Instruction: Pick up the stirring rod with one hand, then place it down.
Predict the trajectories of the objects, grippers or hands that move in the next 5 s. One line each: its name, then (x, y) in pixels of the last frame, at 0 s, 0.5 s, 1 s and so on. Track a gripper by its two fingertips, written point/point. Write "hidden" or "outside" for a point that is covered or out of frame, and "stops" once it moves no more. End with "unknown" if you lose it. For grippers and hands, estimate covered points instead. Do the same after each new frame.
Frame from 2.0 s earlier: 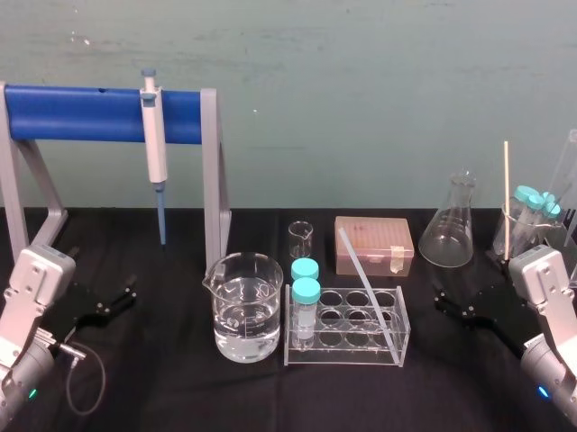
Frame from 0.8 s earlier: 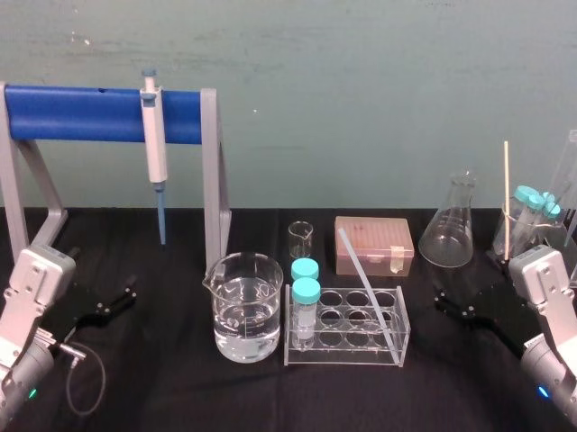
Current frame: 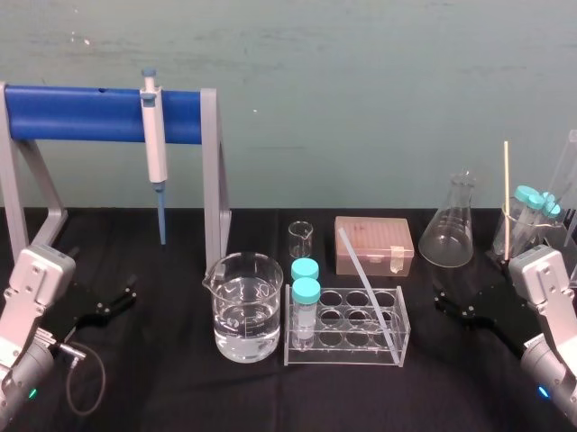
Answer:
translucent white stirring rod: (370, 295) (370, 295) (370, 295) (370, 295) (370, 295) (370, 295) (370, 295) (370, 295) (371, 294) (374, 291) (380, 278)
robot's right gripper: (433, 278)/(482, 253) (421, 268)/(470, 241) (384, 260)/(429, 228) (363, 255)/(402, 226) (346, 247)/(380, 220) (328, 260)/(356, 233) (328, 267)/(356, 241) (330, 264)/(353, 242) (337, 258)/(348, 248) (344, 255)/(346, 252) (353, 241)/(356, 238)

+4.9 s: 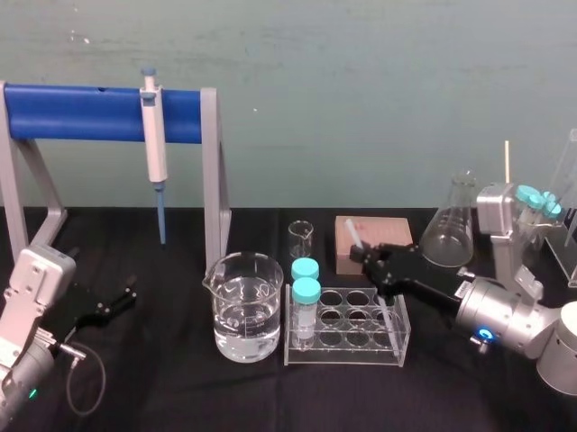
translucent white stirring rod: (377, 286) (391, 246) (421, 191) (444, 195) (440, 210) stops
robot's right gripper: (348, 248)/(351, 245) (373, 200)/(377, 198) (410, 145)/(414, 143) (435, 152)/(440, 150) (430, 167)/(434, 165) stops

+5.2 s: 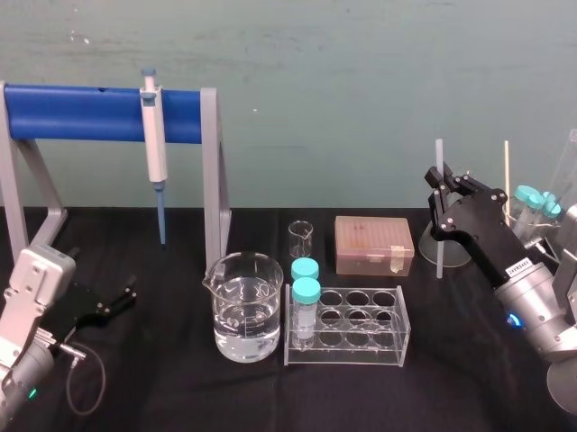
translucent white stirring rod: (440, 209) (440, 209) (440, 209) (436, 211) (430, 213) (417, 221) (395, 234) (383, 244) (376, 254) (378, 265) (378, 271)
robot's right gripper: (429, 166)/(434, 164) (429, 166)/(434, 164) (429, 166)/(434, 164) (429, 166)/(434, 164) (423, 169)/(427, 166) (404, 180)/(408, 177) (377, 194)/(380, 191) (365, 203)/(369, 200) (358, 214)/(362, 211) (361, 226)/(365, 223) (357, 235)/(361, 232)

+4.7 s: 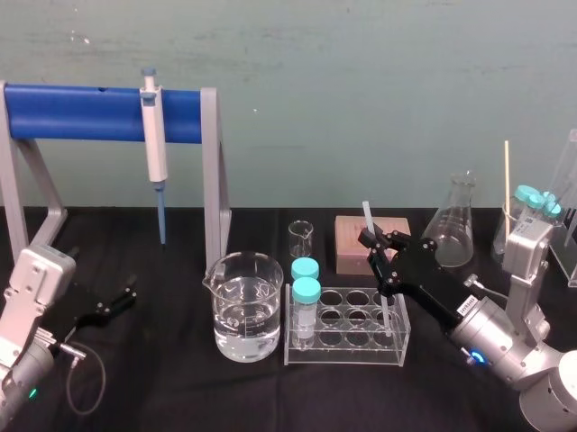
translucent white stirring rod: (379, 268) (377, 272) (376, 276) (375, 280) (370, 295) stops
robot's right gripper: (360, 229)/(364, 226) (356, 238)/(360, 235) (356, 240)/(359, 237) (356, 239)/(360, 237) (348, 241)/(362, 231) (339, 247)/(370, 225) (337, 250)/(373, 224) (368, 203)/(414, 180) (426, 208)/(475, 201) (431, 244)/(479, 243) (431, 245)/(478, 244)

